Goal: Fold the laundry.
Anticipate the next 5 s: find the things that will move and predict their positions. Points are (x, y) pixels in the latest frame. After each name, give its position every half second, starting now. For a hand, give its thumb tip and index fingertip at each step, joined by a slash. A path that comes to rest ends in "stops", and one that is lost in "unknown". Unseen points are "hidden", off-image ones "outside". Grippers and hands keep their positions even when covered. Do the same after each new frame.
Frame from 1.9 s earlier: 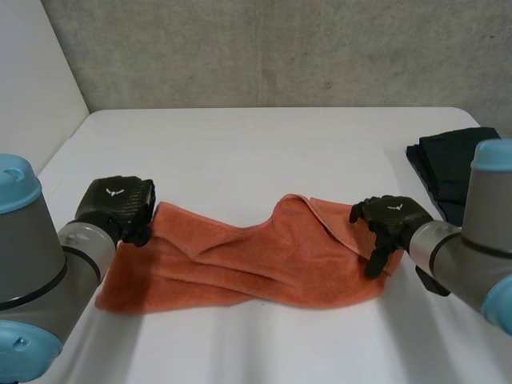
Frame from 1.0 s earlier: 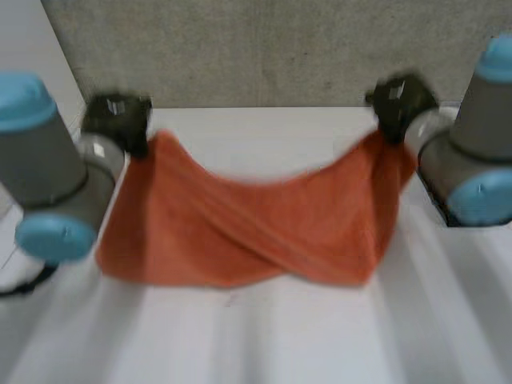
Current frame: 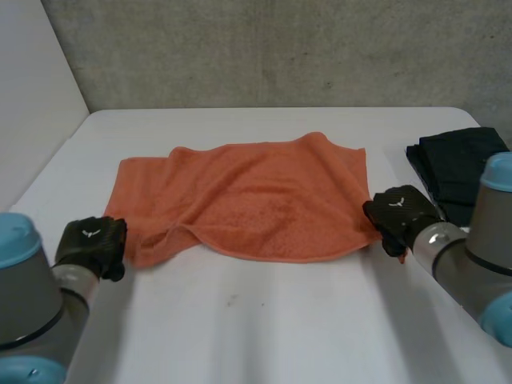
orange towel: (248, 200) (250, 204) (252, 208) (253, 212) (255, 229) (256, 233) (256, 227) (256, 224) (256, 224) (287, 229) (276, 230)
left robot hand: (118, 275)/(123, 249) (130, 219)/(152, 166) (137, 265)/(172, 231) (122, 273)/(154, 243) (62, 293)/(91, 253) (67, 265)/(90, 226) (114, 207)/(130, 173) (136, 182)/(150, 129) (125, 220)/(143, 146) (122, 239)/(140, 164) (117, 234)/(134, 156)
right robot hand: (394, 253)/(371, 221) (410, 252)/(387, 221) (421, 245)/(402, 216) (428, 253)/(405, 223) (463, 284)/(427, 248) (456, 259)/(422, 222) (420, 198)/(399, 163) (413, 188)/(399, 141) (422, 241)/(411, 200) (474, 248)/(467, 223) (369, 220)/(351, 191)

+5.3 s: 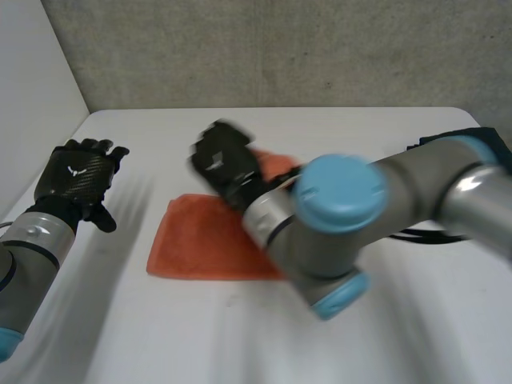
orange towel: (244, 226) (238, 238) (246, 240) (254, 242) (254, 244) (248, 248) (243, 250) stops
left robot hand: (112, 229)/(128, 150) (120, 214)/(142, 136) (138, 221)/(159, 144) (156, 228)/(176, 153) (177, 245)/(194, 173) (199, 270)/(212, 201) (213, 275)/(224, 205) (204, 223)/(228, 134) (205, 217)/(241, 115) (198, 228)/(233, 128) (195, 234)/(229, 134)
right robot hand: (226, 200)/(198, 166) (216, 232)/(166, 176) (238, 234)/(198, 187) (259, 235)/(230, 197) (270, 246)/(246, 206) (274, 262)/(251, 212) (283, 262)/(261, 202) (312, 245)/(291, 175) (314, 284)/(294, 214) (287, 295)/(268, 235) (278, 286)/(263, 239)

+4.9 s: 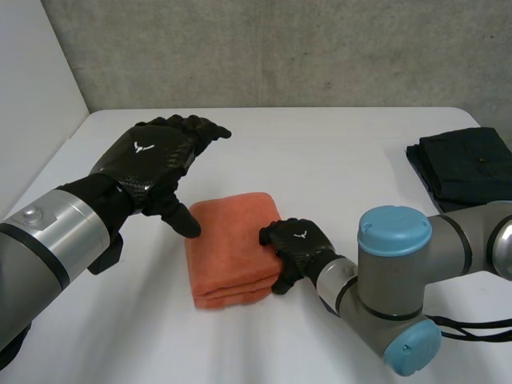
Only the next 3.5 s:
orange towel: (242, 250) (239, 245) (413, 79) (483, 144) (474, 110) (472, 126) (470, 141) (468, 154)
left robot hand: (195, 234)/(230, 134) (195, 234)/(229, 134) (209, 214)/(244, 111) (232, 226)/(272, 123) (235, 224)/(274, 121) (229, 214)/(265, 110) (223, 203)/(256, 99) (218, 195)/(249, 90)
right robot hand: (277, 290)/(262, 242) (283, 268)/(263, 230) (448, 93)/(436, 54) (510, 161)/(502, 133) (507, 104)/(497, 70) outside outside outside

